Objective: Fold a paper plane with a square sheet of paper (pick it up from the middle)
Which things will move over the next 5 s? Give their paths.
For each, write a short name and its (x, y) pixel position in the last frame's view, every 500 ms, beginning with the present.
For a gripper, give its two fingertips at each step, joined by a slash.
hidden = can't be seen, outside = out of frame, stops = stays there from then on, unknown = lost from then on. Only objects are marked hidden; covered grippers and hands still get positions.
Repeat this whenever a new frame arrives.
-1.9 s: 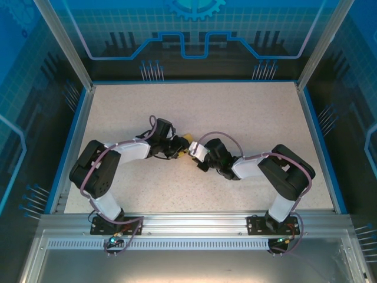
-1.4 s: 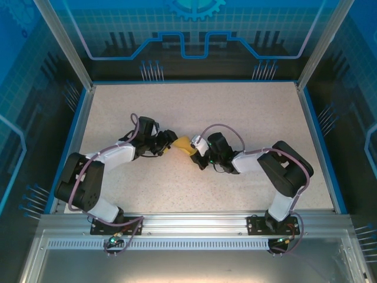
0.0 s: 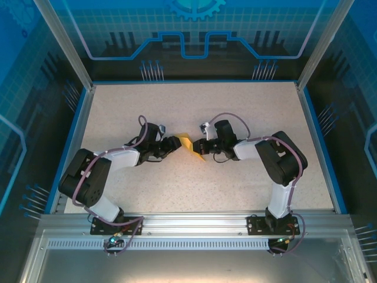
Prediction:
yellow folded paper plane: (187, 144) (188, 143) (189, 142) (191, 141) (194, 140) (195, 140) (196, 140) (197, 139) (198, 139) stops
robot's left gripper: (173, 150)/(181, 145) (176, 148)/(182, 144) (177, 148)/(183, 145) (178, 150)/(184, 146) (181, 150)/(186, 147) (187, 142)/(190, 140) (191, 140)/(193, 138) (193, 140)/(195, 139) stops
robot's right gripper: (191, 148)/(191, 148) (189, 149)/(189, 149) (193, 149)/(193, 149) (195, 148)/(195, 148) (198, 147)/(198, 147) (199, 146)/(199, 146) (200, 146)/(200, 146) (200, 146)/(200, 146) (200, 146)/(200, 146) (200, 146)/(200, 146) (201, 145)/(203, 147)

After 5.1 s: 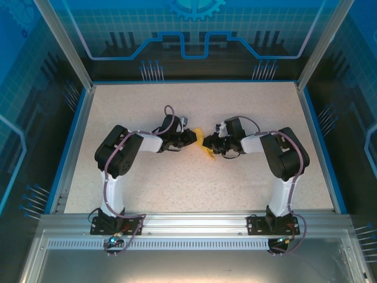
robot's left gripper: (195, 139)/(196, 139) (195, 139)/(196, 139) (195, 139)/(197, 139) (195, 139)/(197, 138) (194, 131)/(197, 130) (190, 140)/(193, 139) (190, 139)/(193, 138) (192, 142)/(194, 141) (195, 143)/(197, 142) stops

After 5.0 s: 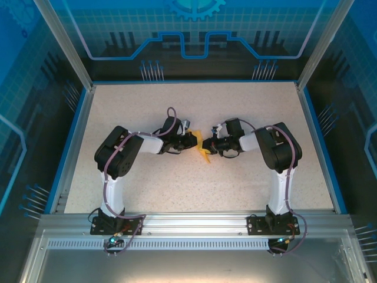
robot's right gripper: (200, 149)/(200, 149) (200, 148)/(201, 150) (203, 153)/(203, 153) (202, 151)/(205, 152) (201, 152)/(205, 153) (203, 155)/(204, 156) (204, 157)/(205, 157) (203, 155)/(203, 155) stops

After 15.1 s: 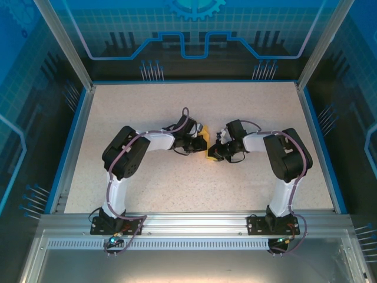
yellow folded paper plane: (204, 138) (203, 138) (203, 138) (203, 138) (203, 139) (203, 139) (203, 139) (203, 139) (206, 139) (207, 143) (204, 148)
robot's left gripper: (204, 149)/(206, 148) (204, 142)/(205, 142) (198, 134)/(200, 133) (192, 125)/(194, 124) (184, 117)/(190, 116) (192, 133)/(202, 131) (198, 139)/(207, 139) (199, 139)/(199, 139) (201, 134)/(202, 134) (199, 144)/(199, 144) (197, 147)/(197, 147)
robot's right gripper: (207, 158)/(208, 158) (208, 159)/(208, 159) (208, 159)/(208, 159) (208, 159)/(208, 159) (208, 155)/(213, 157) (221, 141)/(234, 146) (225, 144)/(238, 149) (225, 144)/(238, 149) (224, 144)/(237, 150) (221, 144)/(232, 147) (203, 151)/(212, 151)

